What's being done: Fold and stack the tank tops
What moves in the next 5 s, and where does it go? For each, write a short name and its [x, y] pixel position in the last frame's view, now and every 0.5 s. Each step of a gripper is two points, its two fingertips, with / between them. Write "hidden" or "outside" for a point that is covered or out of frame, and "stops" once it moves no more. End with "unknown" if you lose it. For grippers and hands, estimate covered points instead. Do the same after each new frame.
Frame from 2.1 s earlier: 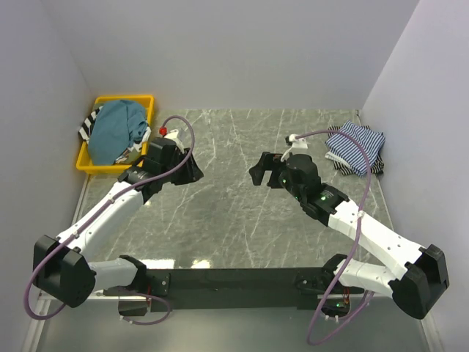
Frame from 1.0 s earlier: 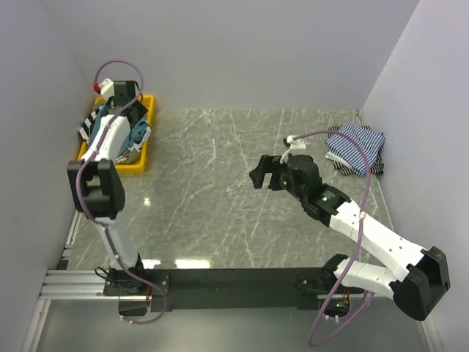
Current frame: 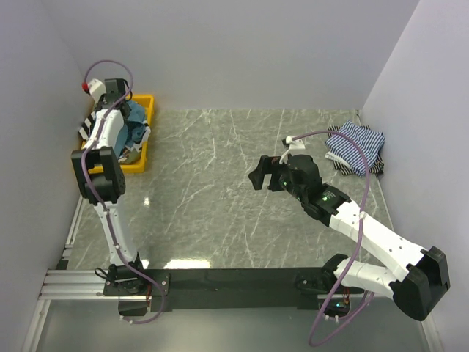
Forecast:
teal tank top: [121, 129] [131, 119] [209, 119] [220, 166] [218, 179] [218, 179] [218, 179] [218, 178] [218, 174] [221, 166] [221, 170]
robot's left gripper: [118, 118]/[118, 118] [125, 74]/[125, 74] [195, 75]/[195, 75] [177, 152]/[187, 144] [178, 188]/[185, 183] [179, 202]/[186, 196] [173, 197]/[180, 191] [176, 193]/[178, 191] [173, 173]/[173, 173] [147, 125]/[147, 125] [126, 113]/[126, 113]
robot's right gripper: [250, 174]/[272, 173] [254, 172]/[276, 171] [255, 162]/[278, 162] [248, 166]/[269, 167] [246, 200]/[265, 201] [248, 209]/[263, 211] [258, 210]/[259, 210] [261, 208]/[261, 208] [266, 186]/[266, 186] [292, 140]/[292, 140] [320, 125]/[320, 125]

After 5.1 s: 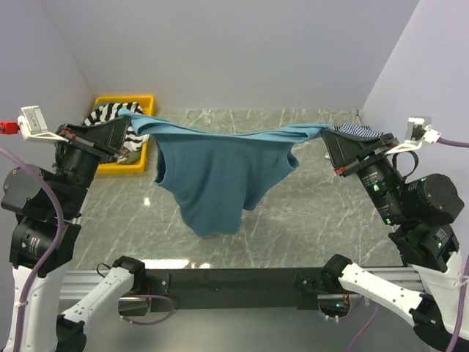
teal tank top: [221, 171] [231, 175] [235, 171] [235, 169] [235, 169] [235, 169] [235, 169] [235, 167] [238, 165] stops
robot's left gripper: [127, 114]/[127, 114] [165, 113]/[165, 113] [189, 116]/[197, 107] [179, 157]/[184, 152] [178, 194]/[182, 191] [183, 192]/[188, 188] [183, 193]/[191, 188] [186, 192]/[188, 191] [192, 204]/[198, 202] [194, 205]/[201, 203] [199, 200]/[204, 198]
robot's right gripper: [321, 126]/[321, 126] [288, 117]/[288, 117] [264, 111]/[277, 114] [279, 148]/[291, 152] [286, 198]/[290, 200] [283, 206]/[288, 208] [280, 210]/[285, 211] [289, 198]/[289, 198] [295, 183]/[295, 183] stops

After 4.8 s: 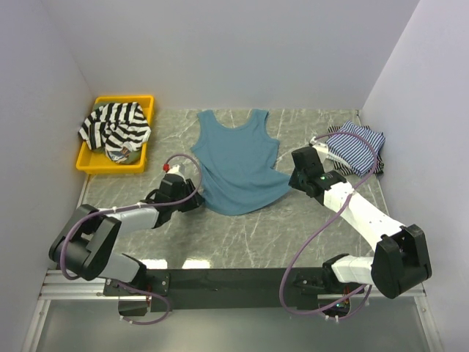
teal tank top: [239, 165] [239, 164] [239, 163] [235, 140] [231, 115] [226, 91] [230, 128] [237, 167] [238, 179] stops
robot's left gripper: [197, 202]/[203, 200] [200, 196]/[204, 195] [201, 192]/[201, 192] [175, 150]/[175, 150] [159, 103]/[159, 103] [169, 42]/[169, 42] [179, 132]/[179, 132] [193, 212]/[193, 212] [192, 228]/[192, 227] [184, 203]/[189, 197] [179, 155]/[182, 152]
robot's right gripper: [296, 181]/[296, 181] [296, 180]/[296, 180] [298, 177]/[298, 177] [319, 138]/[319, 138] [353, 78]/[353, 78] [302, 43]/[302, 43] [295, 123]/[295, 123] [298, 207]/[298, 207] [301, 205]/[303, 205] [272, 205]/[278, 206] [189, 220]/[195, 218]

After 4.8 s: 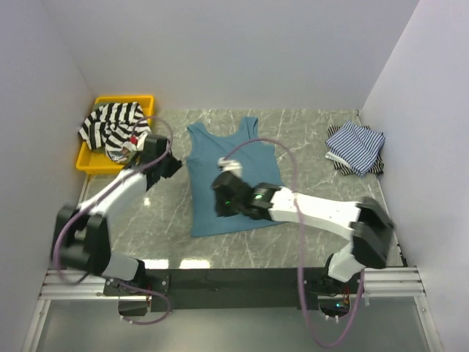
teal tank top: [237, 181] [237, 181] [237, 181] [238, 183] [239, 186] [239, 188] [234, 191] [224, 196] [227, 195] [231, 194] [232, 195]
robot's left gripper: [180, 166]/[181, 164] [176, 153]/[180, 149] [176, 157]/[180, 153] [177, 168]/[181, 164] [184, 179]/[190, 174] [186, 177]/[189, 175] [180, 178]/[180, 178] [167, 189]/[167, 189] [178, 167]/[178, 167] [205, 163]/[205, 163] [210, 166]/[210, 166]
robot's right gripper: [215, 209]/[221, 208] [186, 232]/[193, 229] [190, 231]/[196, 228] [202, 236]/[202, 236] [209, 244]/[209, 244] [206, 246]/[206, 246] [197, 253]/[197, 253] [195, 261]/[195, 261] [196, 245]/[196, 245] [227, 238]/[227, 238] [237, 241]/[237, 241]

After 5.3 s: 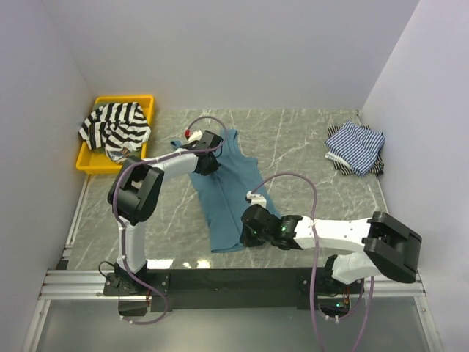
teal tank top: [232, 195] [231, 195] [230, 195] [230, 197] [231, 199] [227, 199] [223, 198] [218, 197] stops
robot's left gripper: [211, 171]/[213, 170] [201, 152]/[211, 146] [168, 152]/[174, 145] [172, 156]/[178, 149] [178, 149]/[179, 148] [184, 144]/[184, 144] [182, 137]/[190, 131] [172, 101]/[184, 91] [192, 149]/[198, 145] [230, 197]/[235, 196] [243, 215]/[248, 215]
robot's right gripper: [241, 240]/[241, 240] [220, 235]/[229, 232] [209, 248]/[218, 243] [219, 249]/[219, 249] [216, 254]/[216, 254] [212, 258]/[212, 258] [194, 256]/[194, 256] [176, 245]/[186, 239] [225, 180]/[235, 181] [253, 173]/[259, 175] [250, 171]/[257, 173]

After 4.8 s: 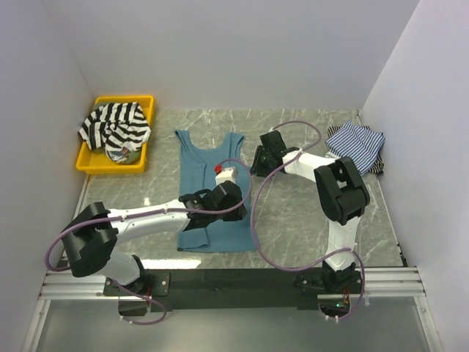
robot's left gripper: [241, 212]/[246, 211] [245, 223]/[249, 223] [255, 233]/[262, 234] [258, 240]/[267, 242] [256, 243]/[260, 244] [258, 247]/[258, 247] [255, 247]/[255, 247] [255, 248]/[255, 248] [255, 248]/[255, 248] [253, 248]/[253, 248] [239, 246]/[239, 246]
robot's right gripper: [251, 172]/[257, 174] [249, 169]/[255, 171] [253, 170]/[253, 170] [256, 170]/[256, 170] [257, 170]/[257, 170] [262, 168]/[262, 168] [264, 169]/[266, 170] [255, 179]/[260, 181] [251, 173]/[256, 175] [255, 175]/[255, 175] [246, 165]/[246, 165]

